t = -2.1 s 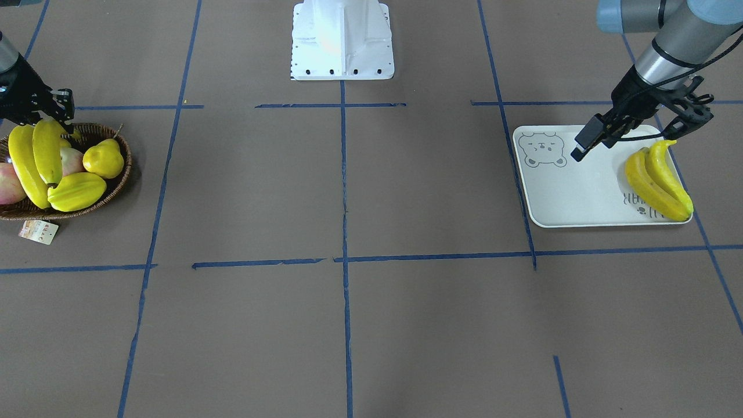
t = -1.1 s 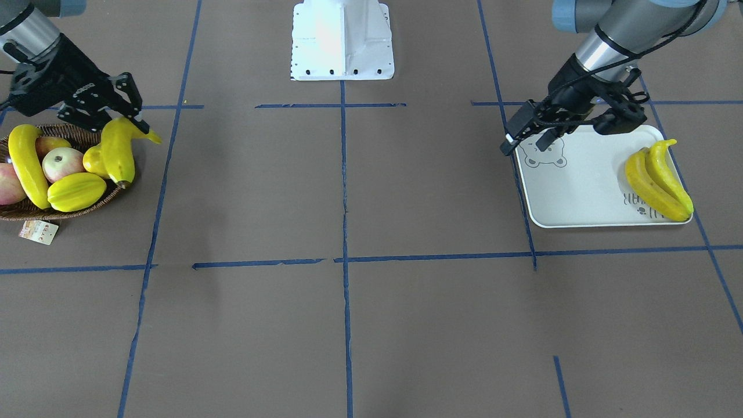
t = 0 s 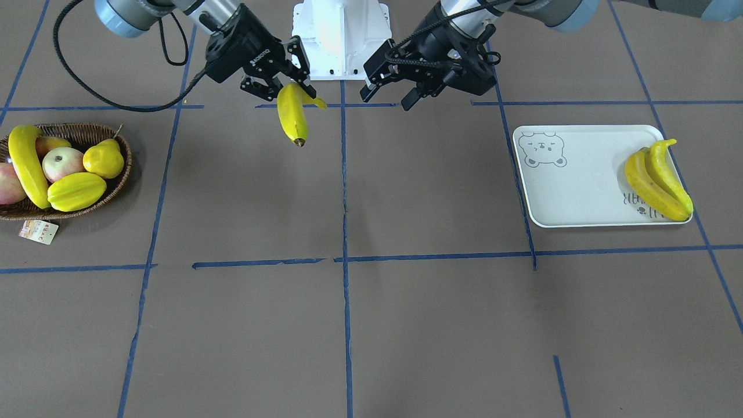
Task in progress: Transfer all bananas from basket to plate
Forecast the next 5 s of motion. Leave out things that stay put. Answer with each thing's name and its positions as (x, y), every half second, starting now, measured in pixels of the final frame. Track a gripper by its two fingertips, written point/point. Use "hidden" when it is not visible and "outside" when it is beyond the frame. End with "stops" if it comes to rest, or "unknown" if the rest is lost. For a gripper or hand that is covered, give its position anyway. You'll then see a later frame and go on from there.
yellow banana: (293, 111) (316, 106) (338, 101) (356, 97) (352, 95) (351, 93) (361, 99) (385, 112) (447, 127) (536, 138) (604, 142)
robot's left gripper: (393, 103)/(354, 94) (376, 98)/(337, 87) (373, 105)/(334, 95) (367, 105)/(331, 96) (351, 102)/(333, 97) (350, 102)/(336, 99) (355, 105)/(341, 102) (393, 128)/(380, 129) (466, 151)/(455, 157) (551, 155)/(539, 161) (616, 158)/(606, 166)
robot's right gripper: (329, 96)/(315, 106) (352, 88)/(338, 97) (365, 77)/(351, 87) (368, 74)/(354, 84) (369, 74)/(354, 84) (375, 67)/(352, 83) (374, 55)/(338, 81) (329, 65)/(293, 88) (266, 99)/(229, 117) (206, 132)/(162, 144) (159, 135)/(111, 149)

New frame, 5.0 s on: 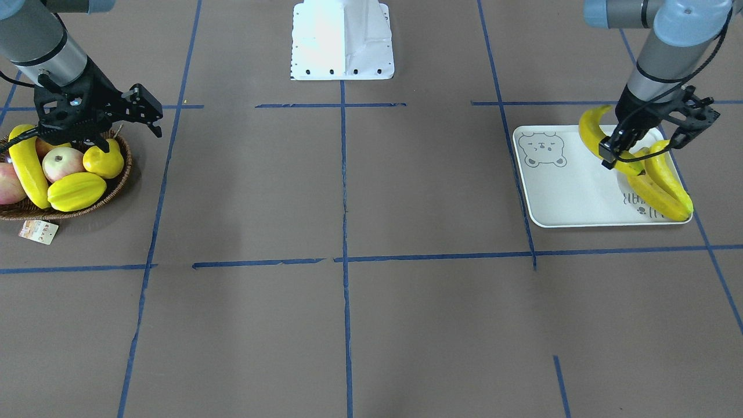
yellow banana: (605, 142) (613, 159) (621, 176) (625, 185) stops
robot's left gripper: (617, 159)/(606, 166) (634, 182)/(628, 191) (639, 194)/(634, 203) (657, 177)/(647, 198) (632, 155)/(611, 166) (576, 148)/(549, 149) stops
robot's right gripper: (159, 135)/(110, 149) (140, 135)/(91, 150) (138, 134)/(90, 149) (129, 132)/(80, 146) (86, 117)/(35, 132) (49, 109)/outside (31, 126)/outside (37, 134)/outside (43, 141)/(3, 152) (45, 143)/(20, 150) (41, 143)/(21, 149)

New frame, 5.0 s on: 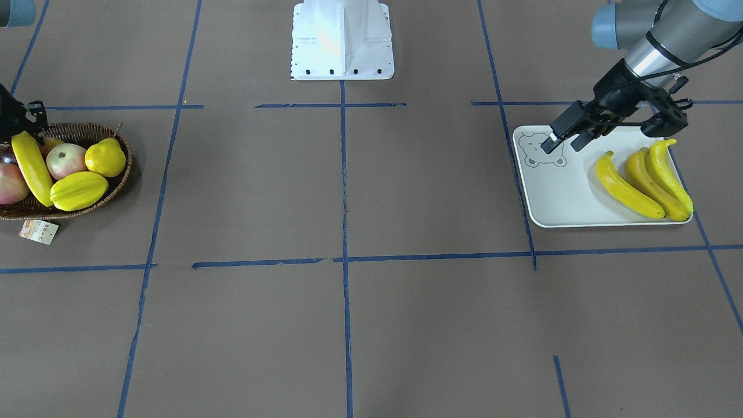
long yellow banana: (31, 166) (5, 178) (49, 171) (102, 161) (165, 149) (243, 131) (321, 114) (341, 110) (354, 108) (367, 106) (369, 106)
robot's left gripper: (572, 149)/(545, 151) (567, 149)/(539, 151) (542, 146)/(513, 144) (505, 139)/(475, 134) (472, 131)/(442, 126) (439, 123)/(409, 117) (412, 116)/(378, 113) (392, 117)/(357, 115) (387, 119)/(354, 118) (378, 121)/(355, 120) (375, 120)/(353, 119)
robot's right gripper: (41, 143)/(21, 149) (11, 144)/outside (32, 146)/(10, 153) (101, 142)/(83, 151) (195, 119)/(182, 130) (298, 97)/(286, 109) (356, 86)/(342, 98) (383, 82)/(368, 93) stops

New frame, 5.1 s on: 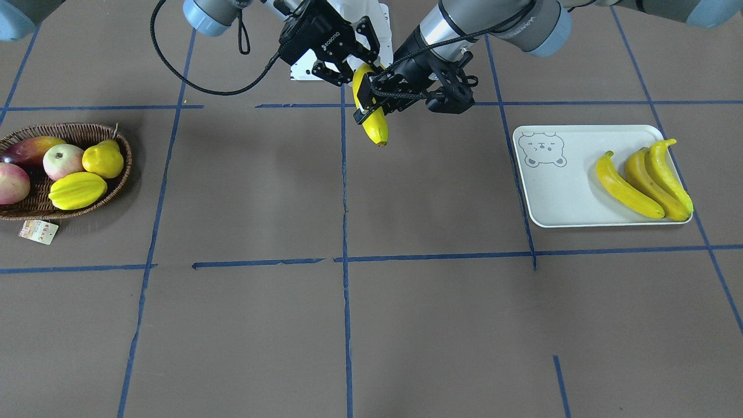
long yellow banana: (369, 106) (396, 116) (423, 127) (474, 132) (550, 132) (590, 145) (600, 168) (609, 189) (607, 194) stops
robot's left gripper: (373, 120)/(355, 119) (377, 122)/(364, 122) (414, 139)/(403, 141) (478, 157)/(466, 162) (564, 149)/(552, 156) (608, 161)/(600, 171) (616, 190)/(612, 201) (627, 204)/(623, 215) (631, 192)/(621, 213) (673, 162)/(647, 179) (734, 147)/(694, 153)
robot's right gripper: (386, 79)/(372, 91) (390, 64)/(358, 91) (349, 75)/(311, 98) (256, 117)/(214, 133) (154, 138)/(107, 155) (71, 135)/(21, 156) (59, 135)/(9, 156) (59, 135)/(9, 156) (57, 134)/(7, 155) (29, 131)/outside outside

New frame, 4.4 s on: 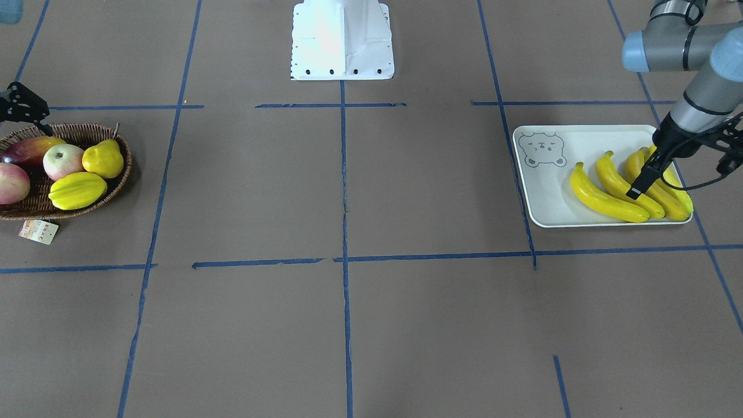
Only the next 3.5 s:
robot's left gripper: (667, 165)/(643, 183) (727, 149)/(688, 156) outside/(733, 128) outside/(736, 110) outside outside stops
robot's right gripper: (34, 132)/outside outside outside outside stops

